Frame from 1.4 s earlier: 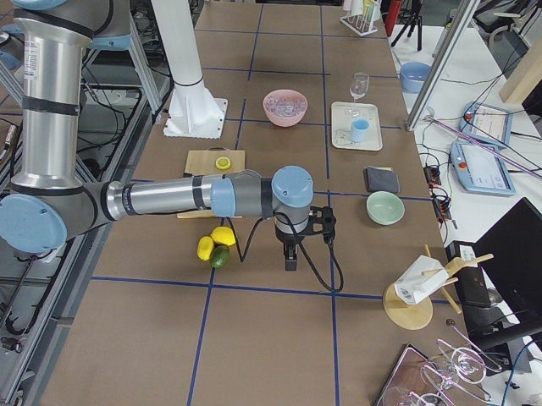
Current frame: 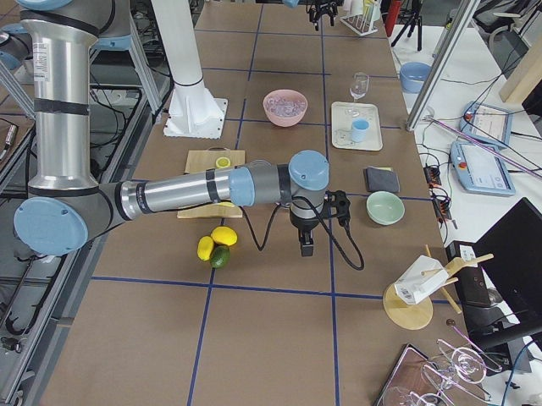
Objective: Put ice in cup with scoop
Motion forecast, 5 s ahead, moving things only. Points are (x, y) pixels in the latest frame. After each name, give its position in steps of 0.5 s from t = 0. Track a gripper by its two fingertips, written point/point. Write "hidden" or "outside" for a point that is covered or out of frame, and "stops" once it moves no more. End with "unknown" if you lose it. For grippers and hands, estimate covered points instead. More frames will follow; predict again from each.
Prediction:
robot's left gripper: (331, 27)/(317, 31) (317, 60)/(300, 61) (306, 85)/(289, 84) (301, 95)/(283, 94) stops
robot's right gripper: (301, 223)/(305, 251) (299, 221)/(303, 249) (299, 214)/(304, 241) (296, 195)/(300, 221) (288, 172)/(288, 195) (272, 173)/(268, 193) (262, 182)/(256, 199) (258, 184)/(253, 199) (259, 186)/(256, 198) (261, 188)/(259, 199) (261, 190)/(259, 200)

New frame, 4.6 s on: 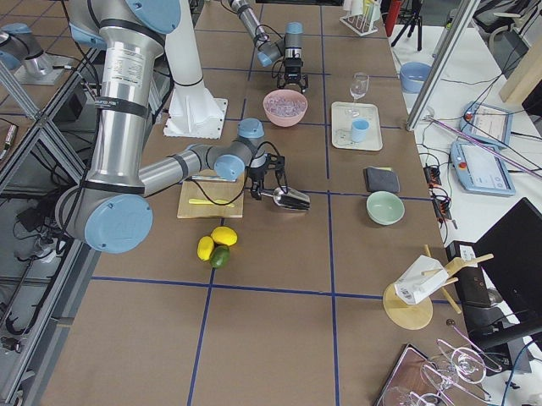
metal scoop: (288, 199) (288, 199) (288, 199) (288, 199) (288, 198) (288, 190) (288, 179) (286, 162) (284, 142) (277, 122) (271, 106)
robot's right gripper: (261, 188)/(259, 199) (261, 190)/(259, 200) (261, 190)/(259, 199) (261, 190)/(259, 199) (261, 191)/(259, 198) (258, 187)/(257, 191) (262, 177)/(261, 181) (265, 170)/(267, 174) (260, 150)/(263, 154) (257, 125)/(259, 128) (252, 109)/(255, 112)

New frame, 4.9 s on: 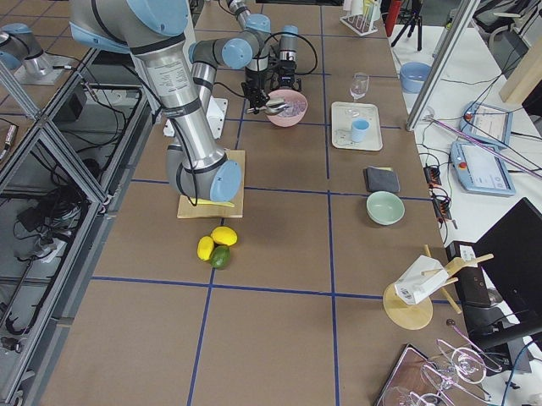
robot's right gripper: (252, 111)/(256, 114) (253, 104)/(256, 106) (252, 99)/(256, 101) (249, 99)/(253, 100) (252, 99)/(255, 100) (255, 101)/(259, 102) (259, 104)/(263, 105) (262, 108)/(265, 109) (264, 112)/(268, 114) (266, 117)/(270, 118) (265, 118)/(269, 119)

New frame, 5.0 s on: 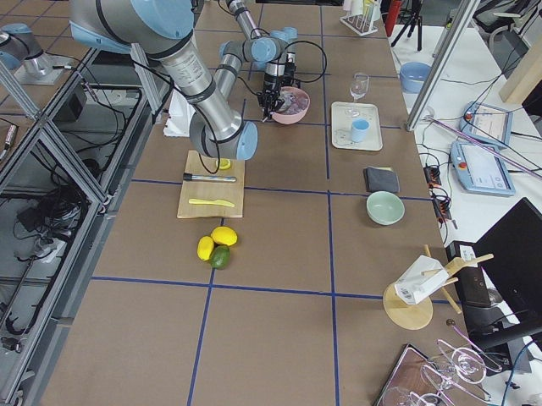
metal scoop: (281, 104) (288, 102) (295, 100) (312, 102) (333, 105) (344, 111) (349, 116) (353, 122) (351, 119) stops
robot's right gripper: (265, 118)/(269, 119) (267, 113)/(271, 115) (279, 111)/(283, 113) (288, 114)/(292, 116) (312, 113)/(316, 115) (325, 125)/(330, 128) (331, 132)/(335, 134) (335, 126)/(340, 128) (333, 118)/(338, 120) stops

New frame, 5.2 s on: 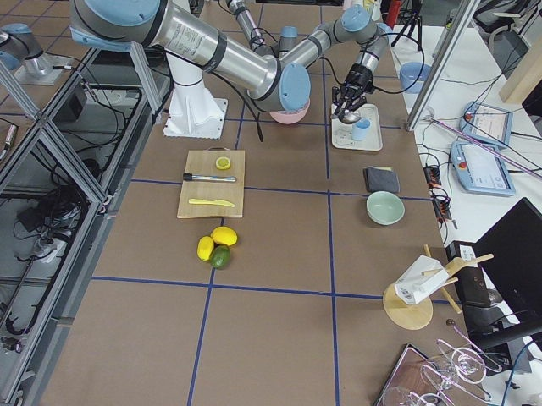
metal scoop: (349, 117) (349, 116) (351, 110) (355, 102) (353, 101) (331, 125) (312, 148) (297, 171) (285, 190) (285, 197) (287, 199)
robot's right gripper: (334, 118)/(339, 120) (335, 117)/(340, 119) (335, 116)/(340, 118) (335, 106)/(339, 108) (333, 94)/(336, 96) (305, 120)/(307, 124) (274, 157)/(274, 161) (261, 181)/(261, 185) (254, 191)/(254, 195) (257, 200)/(256, 204) (260, 193)/(257, 203)

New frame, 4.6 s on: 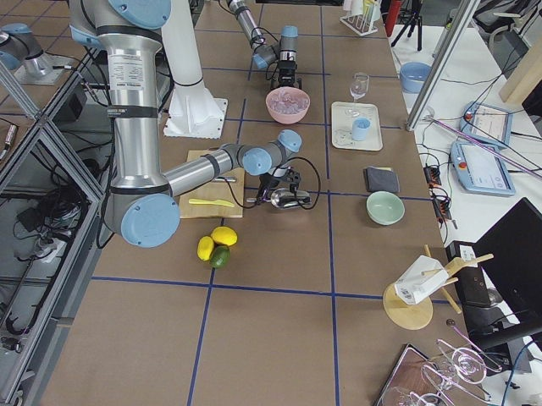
robot's left gripper: (294, 101)/(277, 100) (294, 101)/(277, 100) (295, 101)/(277, 100) (300, 95)/(283, 95) (311, 83)/(294, 85) (325, 62)/(310, 66) (333, 19)/(322, 25) outside outside outside outside
robot's right gripper: (257, 200)/(257, 204) (260, 190)/(258, 202) (272, 174)/(269, 191) (290, 178)/(290, 197) (284, 215)/(290, 238) (258, 249)/(263, 277) (254, 249)/(257, 278) stops

